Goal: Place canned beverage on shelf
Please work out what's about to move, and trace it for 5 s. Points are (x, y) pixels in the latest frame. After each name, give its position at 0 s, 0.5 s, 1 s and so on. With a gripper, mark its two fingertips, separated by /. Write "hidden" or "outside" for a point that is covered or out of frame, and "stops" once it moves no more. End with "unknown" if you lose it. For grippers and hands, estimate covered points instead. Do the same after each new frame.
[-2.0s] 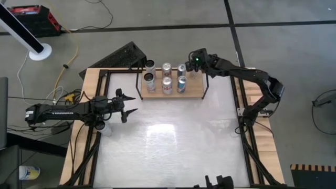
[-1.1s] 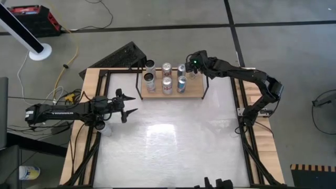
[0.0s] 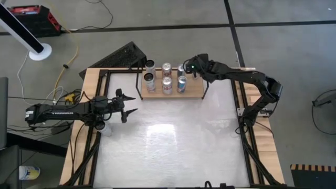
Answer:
robot's right gripper: (194, 64)/(204, 64) (193, 63)/(204, 61) (192, 66)/(202, 62) (193, 65)/(202, 64) (195, 64)/(204, 63) (195, 64)/(204, 64) (195, 65)/(205, 65) (194, 64)/(204, 63) (193, 63)/(205, 63) (190, 62)/(202, 59) (206, 68)/(207, 68)

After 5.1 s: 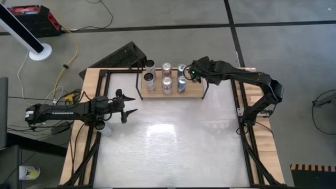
robot's left gripper: (136, 100)/(138, 109) (136, 100)/(138, 109) (136, 100)/(138, 109) (136, 100)/(138, 109) (136, 100)/(138, 109) (137, 110)/(135, 118) (123, 122)/(121, 131) (114, 126)/(116, 135) (115, 125)/(114, 135) (106, 123)/(105, 133) (106, 122)/(104, 132)
robot's right gripper: (207, 68)/(207, 68) (206, 68)/(207, 68) (204, 68)/(204, 68) (203, 68)/(203, 68) (202, 75)/(202, 75) (201, 95)/(201, 95) (192, 107)/(192, 106) (188, 105)/(188, 104) stops

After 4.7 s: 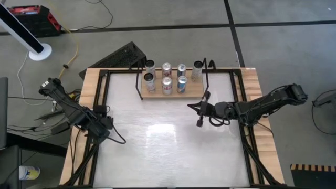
tall silver can with black lid: hidden hidden hidden hidden (132, 134) (134, 133) (136, 132) (139, 131) (133, 128) (129, 126) (129, 121)
robot's left gripper: (107, 122)/(105, 132) (103, 121)/(102, 132) (102, 122)/(101, 132) (101, 124)/(100, 132) (126, 127)/(128, 135) (146, 121)/(149, 129) (148, 118)/(152, 127) (150, 117)/(154, 128) (132, 117)/(138, 127) (126, 125)/(134, 130) (128, 124)/(132, 129)

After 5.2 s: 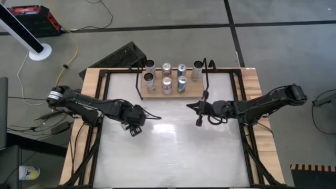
tall silver can with black lid: (130, 118) (151, 115) (144, 123) (144, 125) (144, 126) (142, 127) (141, 129) (142, 130) (144, 131) (145, 132) (152, 122)
robot's left gripper: (134, 117)/(138, 124) (152, 109)/(149, 116) (143, 119)/(139, 126) (141, 118)/(137, 126) (145, 121)/(145, 129) (142, 127)/(142, 135) (137, 127)/(137, 135) (144, 129)/(144, 137) (146, 129)/(145, 137) (146, 128)/(145, 137) (137, 113)/(138, 125)
robot's right gripper: (186, 105)/(187, 105) (181, 108)/(181, 108) (179, 107)/(179, 106) (178, 111)/(178, 110) (173, 125)/(172, 119) (155, 134)/(153, 120) (154, 131)/(154, 117) (152, 134)/(150, 120) (151, 136)/(149, 123) (152, 134)/(150, 124) (157, 126)/(156, 116)

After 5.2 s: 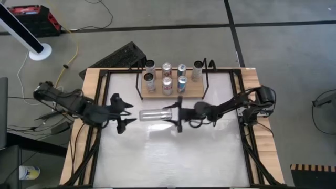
tall silver can with black lid: (155, 114) (160, 108) (154, 110) (149, 111) (151, 114) (145, 110) (166, 117) (169, 118) (172, 120) (175, 121) (175, 121)
robot's left gripper: (135, 106)/(137, 118) (139, 105)/(141, 117) (147, 106)/(149, 121) (148, 103)/(149, 119) (150, 107)/(152, 118) (149, 104)/(151, 113) (172, 114)/(172, 122) (181, 118)/(181, 126) (179, 117)/(180, 126) (179, 115)/(180, 127) (172, 114)/(173, 126)
robot's right gripper: (162, 119)/(162, 108) (167, 115)/(167, 104) (162, 115)/(161, 103) (156, 116)/(155, 105) (153, 122)/(152, 107) (174, 129)/(174, 116) (183, 132)/(185, 120) (183, 133)/(186, 121) (182, 132)/(185, 119) (182, 132)/(184, 119) (179, 128)/(181, 115)

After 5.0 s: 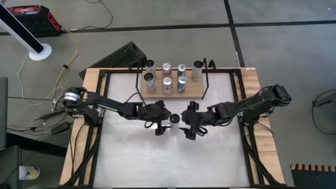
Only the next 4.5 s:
tall silver can with black lid: (175, 121) (175, 121) (175, 121) (176, 119) (183, 109) (190, 99) (194, 90) (197, 85) stops
robot's left gripper: (172, 114)/(173, 126) (151, 109)/(152, 121) (145, 109)/(147, 122) stops
robot's right gripper: (179, 128)/(181, 115) (176, 125)/(177, 112) (174, 126)/(175, 113) (172, 126)/(174, 114) (174, 123)/(175, 113) (189, 102)/(191, 93) (192, 89)/(194, 80) (195, 84)/(198, 76) stops

